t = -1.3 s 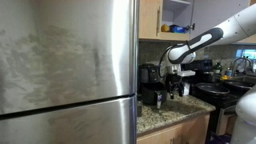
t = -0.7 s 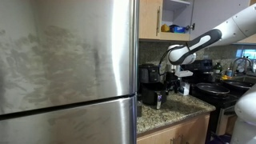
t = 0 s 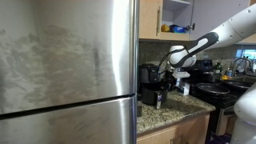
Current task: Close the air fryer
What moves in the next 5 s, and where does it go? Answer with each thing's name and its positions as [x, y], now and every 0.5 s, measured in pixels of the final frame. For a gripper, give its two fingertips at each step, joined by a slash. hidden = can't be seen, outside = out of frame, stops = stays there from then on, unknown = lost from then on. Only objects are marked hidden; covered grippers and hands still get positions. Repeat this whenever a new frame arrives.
gripper: [171, 90]/[163, 91] [165, 89]/[157, 90] [164, 92]/[156, 91] [165, 93]/[156, 92] [164, 93]/[156, 92] [165, 94]/[156, 94] [164, 93]/[155, 92] [163, 93]/[155, 92] [164, 95]/[155, 94] [162, 97]/[157, 97] [162, 95]/[159, 95]

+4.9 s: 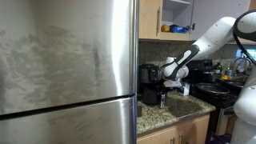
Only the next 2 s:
black air fryer basket: [154, 94] [153, 91] [151, 90] [150, 90] [148, 88]
gripper: [161, 96]/[158, 96] [161, 91]/[158, 91] [159, 89]/[156, 89] [158, 89]/[155, 90] [155, 87]/[152, 88]

